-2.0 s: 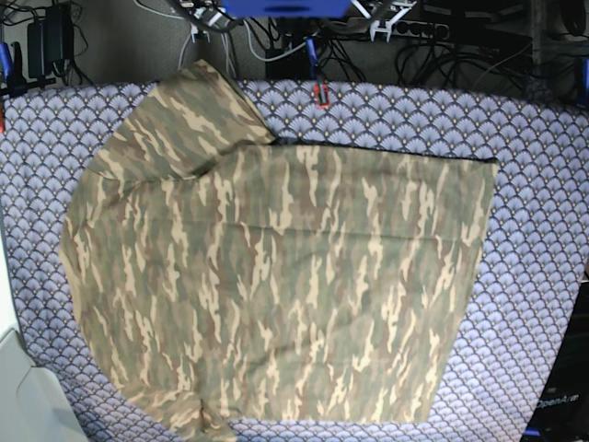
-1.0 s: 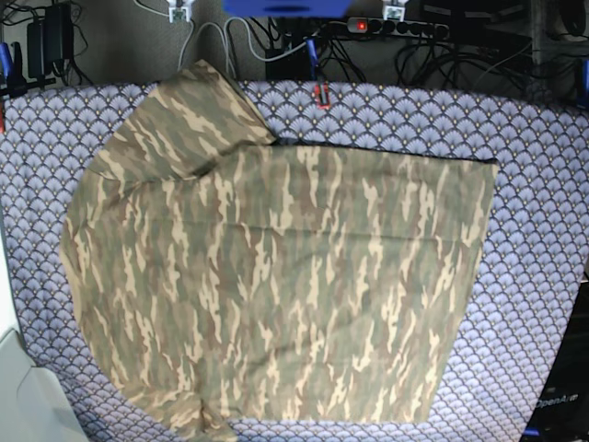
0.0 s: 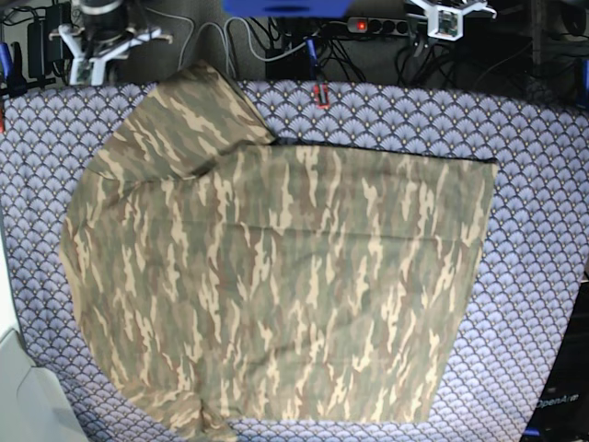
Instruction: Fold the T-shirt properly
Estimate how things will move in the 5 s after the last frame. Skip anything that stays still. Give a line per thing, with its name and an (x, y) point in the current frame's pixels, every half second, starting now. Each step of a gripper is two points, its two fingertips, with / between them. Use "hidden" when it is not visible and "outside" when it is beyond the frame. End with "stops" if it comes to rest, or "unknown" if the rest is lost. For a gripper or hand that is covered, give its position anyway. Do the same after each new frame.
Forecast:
robot's left gripper: (413, 53)/(412, 53) (411, 46)/(411, 46) (412, 61)/(412, 61) (442, 93)/(416, 91) (510, 122)/(490, 129) (518, 137)/(497, 142) (516, 141)/(497, 148) (511, 173)/(493, 182) (501, 171)/(484, 180) (459, 182)/(454, 185) (475, 167)/(474, 167)
robot's right gripper: (123, 81)/(121, 81) (118, 112)/(115, 113) (130, 107)/(107, 112) (142, 100)/(119, 105) (149, 91)/(128, 94) (156, 102)/(135, 105) (170, 120)/(160, 121) (167, 122)/(165, 122) (166, 122)/(164, 123) (166, 123)/(164, 123) (155, 108)/(153, 109)

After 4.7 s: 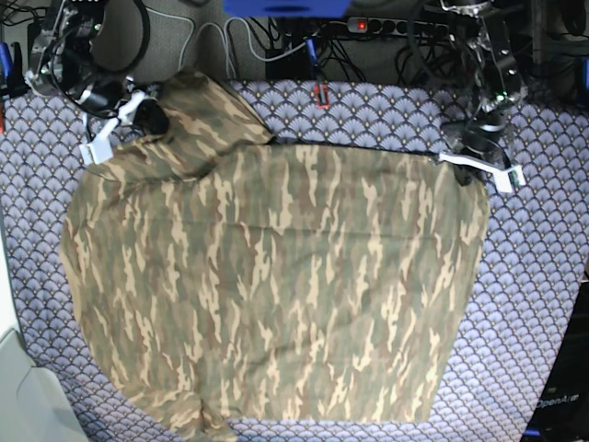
camouflage T-shirt: (266, 269) (268, 265) (270, 262) (271, 270) (271, 289) (271, 298) (272, 303) stops
robot's left gripper: (458, 180)/(457, 180) (479, 158)/(478, 158) (486, 155)/(485, 155) (482, 206)/(481, 206) (476, 243)/(475, 244) (467, 284)/(466, 285) (465, 294)/(464, 295) (467, 306)/(466, 306) (468, 306)/(467, 306) (474, 296)/(460, 303) (482, 284)/(462, 293)
robot's right gripper: (166, 123)/(164, 123) (148, 110)/(146, 110) (115, 108)/(113, 108) (107, 178)/(105, 178) (119, 230)/(117, 231) (125, 263)/(123, 263) (124, 284)/(123, 284) (132, 295)/(130, 295) (133, 294)/(132, 295) (152, 287)/(140, 294) (109, 310)/(93, 319)

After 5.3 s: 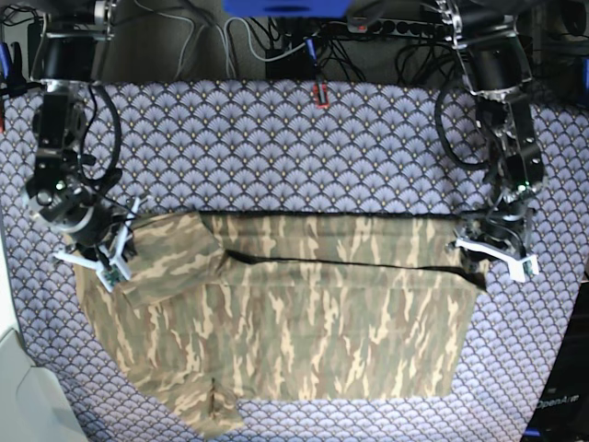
camouflage T-shirt: (273, 306) (273, 306) (273, 306) (273, 306) (273, 306) (273, 306) (273, 306) (273, 306) (273, 306) (274, 303) (275, 287)
robot's left gripper: (482, 264)/(462, 271) (483, 261)/(463, 269) (482, 259)/(462, 267) (493, 259)/(468, 268) (507, 249)/(482, 260) (509, 242)/(484, 253) (508, 242)/(484, 253) (498, 238)/(474, 250) (491, 232)/(467, 244) (482, 234)/(480, 235) (484, 213)/(482, 213)
robot's right gripper: (133, 256)/(126, 261) (125, 237)/(122, 238) (89, 278)/(86, 279) (62, 231)/(49, 234) (80, 221)/(56, 222) (79, 223)/(56, 222) (90, 222)/(69, 222) (85, 221)/(79, 221) (85, 221)/(79, 221) (84, 218)/(82, 218) (79, 199)/(77, 199)

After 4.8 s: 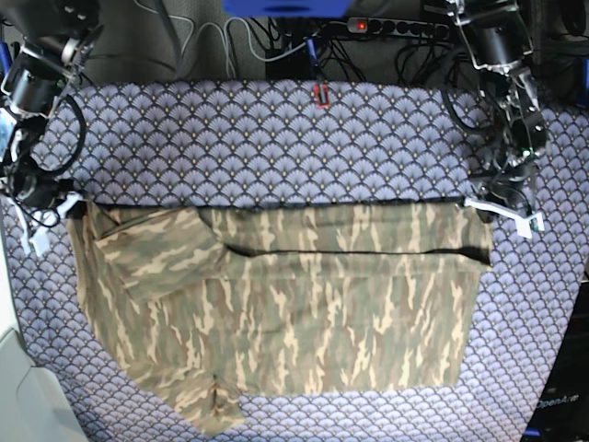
camouflage T-shirt: (275, 299) (274, 270) (276, 242) (277, 224) stops
robot's left gripper: (483, 221)/(481, 222) (499, 205)/(497, 206) (511, 166)/(509, 166) (508, 153)/(506, 153) (511, 154)/(502, 156) (541, 148)/(504, 162) (552, 177)/(515, 191) (554, 251)/(515, 264) stops
robot's right gripper: (83, 210)/(81, 210) (79, 167)/(76, 168) (71, 130)/(69, 131) (73, 113)/(71, 113) (78, 111)/(68, 113) (30, 114)/(7, 111) (58, 268)/(36, 268) (119, 302)/(97, 305) (126, 281)/(104, 282) (115, 289)/(92, 288) (120, 279)/(101, 280)

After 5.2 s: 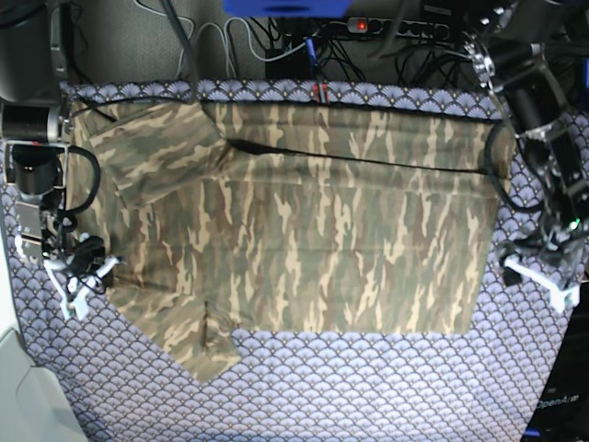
camouflage T-shirt: (277, 223) (277, 223) (277, 223) (277, 223) (278, 222) (277, 216) (275, 203) (275, 184) (274, 171) (275, 168) (281, 167)
robot's left gripper: (544, 263)/(505, 276) (507, 293)/(468, 302) (486, 292)/(449, 303) (484, 288)/(447, 300) (464, 289)/(460, 291) (471, 284)/(470, 284) (490, 277)/(489, 277) (490, 249)/(489, 249) (502, 216)/(500, 216) (509, 201)/(507, 202) (526, 209)/(525, 209)
robot's right gripper: (113, 278)/(110, 278) (126, 262)/(124, 263) (127, 260)/(125, 260) (127, 260)/(125, 261) (127, 259)/(125, 260) (117, 260)/(114, 261) (102, 233)/(100, 235) (73, 211)/(70, 212) (82, 178)/(80, 179) (82, 169)/(80, 170) (60, 174)/(58, 175)

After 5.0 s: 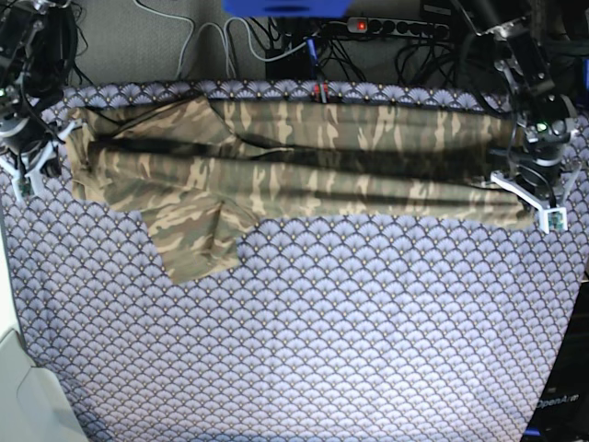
robot's left gripper: (526, 209)/(525, 209) (516, 188)/(515, 188) (507, 169)/(505, 169) (513, 165)/(488, 169) stops
robot's right gripper: (60, 174)/(58, 175) (64, 158)/(62, 159) (65, 155)/(64, 156) (70, 150)/(56, 154) (64, 169)/(49, 173) (71, 166)/(56, 171) (76, 151)/(60, 156) (84, 165)/(55, 175) (94, 174)/(66, 182) (99, 181)/(71, 189) (114, 176)/(86, 183)

